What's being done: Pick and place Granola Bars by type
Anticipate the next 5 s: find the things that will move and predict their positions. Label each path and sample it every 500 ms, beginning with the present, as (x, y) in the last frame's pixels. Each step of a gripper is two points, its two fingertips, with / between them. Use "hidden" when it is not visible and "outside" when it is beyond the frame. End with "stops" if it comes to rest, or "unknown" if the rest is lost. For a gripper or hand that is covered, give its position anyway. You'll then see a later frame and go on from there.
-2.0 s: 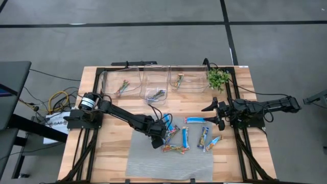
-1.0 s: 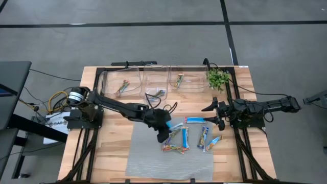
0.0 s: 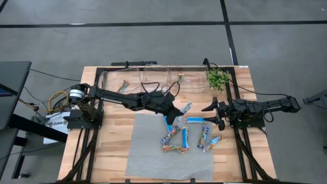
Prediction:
green and silver granola bar: (184, 111) (178, 84) (175, 66) (177, 65) (179, 73) (182, 81) hidden hidden hidden (184, 84) (184, 84)
small black camera: hidden hidden (157, 181) (160, 179) (167, 178) (173, 177) hidden hidden hidden hidden hidden
robot's left gripper: (183, 112)/(184, 113) (178, 82)/(178, 82) (174, 69)/(175, 69) (179, 67)/(180, 68) (184, 73)/(184, 74) (181, 72)/(183, 75) (184, 73)/(185, 76) (185, 88)/(185, 92) (172, 105)/(169, 108) (167, 108)/(164, 111) (170, 119)/(167, 122)

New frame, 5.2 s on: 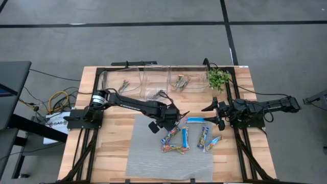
light blue granola bar: hidden hidden hidden hidden hidden (179, 113) (159, 96) (140, 80) (126, 71) (125, 80) (131, 90)
robot's left gripper: (169, 120)/(166, 123) (170, 124)/(166, 127) (171, 122)/(166, 126) (169, 124)/(167, 125) (171, 126)/(171, 126) (185, 115)/(185, 115) (181, 97)/(181, 97) (150, 70)/(150, 70) (124, 72)/(124, 72) (122, 75)/(123, 76) (122, 76)/(125, 80)

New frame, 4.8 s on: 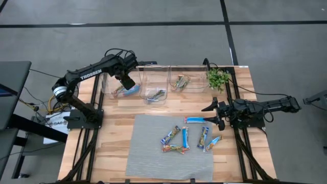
robot's left gripper: (121, 76)/(124, 80) (128, 75)/(131, 79) (159, 83)/(160, 87) (170, 116)/(168, 121) (175, 119)/(175, 123) (169, 133)/(171, 136) (169, 135)/(171, 139) (169, 136)/(170, 141) (169, 139)/(169, 140) (173, 139)/(173, 139) (184, 131)/(184, 131)

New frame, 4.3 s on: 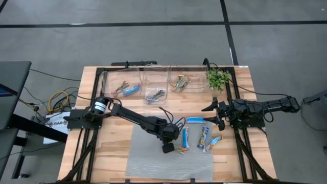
dark blue granola bar: hidden hidden hidden hidden (156, 81) (154, 82) (152, 89) stops
robot's left gripper: (170, 139)/(170, 140) (179, 135)/(179, 135) (188, 116)/(189, 117) (174, 91)/(175, 91) (155, 83)/(155, 83) (153, 85)/(153, 85) (154, 90)/(154, 91) (155, 87)/(157, 91) (153, 89)/(155, 94) (139, 115)/(140, 119) (131, 120)/(131, 124)

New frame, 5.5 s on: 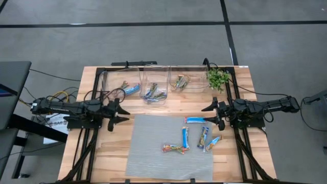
light blue granola bar: (195, 120) (195, 120) (195, 120) (195, 120) (195, 120) (195, 120) (195, 120) (195, 120) (195, 120) (196, 120) (188, 115)
robot's left gripper: (130, 115)/(130, 119) (128, 108)/(127, 113) (129, 111)/(128, 117) stops
robot's right gripper: (203, 119)/(201, 111) (203, 119)/(201, 111) (203, 119)/(201, 111) (203, 119)/(201, 111) (203, 119)/(201, 111) (204, 114)/(202, 113) (199, 121)/(200, 114) (197, 127)/(196, 119) (196, 123)/(196, 115) (196, 120)/(196, 118) (187, 117)/(187, 116)

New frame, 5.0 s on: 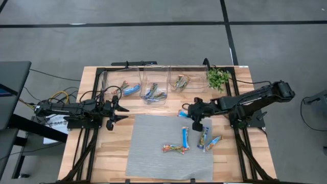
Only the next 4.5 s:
light blue granola bar: (188, 115) (184, 111) (180, 107) (176, 102) (174, 99) (153, 99) (145, 93) (145, 92) (145, 93) (144, 91)
robot's left gripper: (129, 112)/(129, 117) (129, 112)/(129, 117) (129, 112)/(129, 117) (129, 108)/(129, 113) (125, 94)/(124, 95) (128, 92)/(127, 94) (140, 88)/(141, 92) (142, 85)/(142, 89) (145, 88)/(145, 89) (144, 85)/(144, 85)
robot's right gripper: (187, 117)/(187, 116) (180, 108)/(180, 107) (177, 106)/(177, 105) (176, 103)/(176, 102) (174, 98)/(174, 98) (150, 99)/(150, 98) (146, 92)/(146, 92) (145, 94)/(146, 93) (145, 95)/(146, 94) (148, 96)/(149, 91)

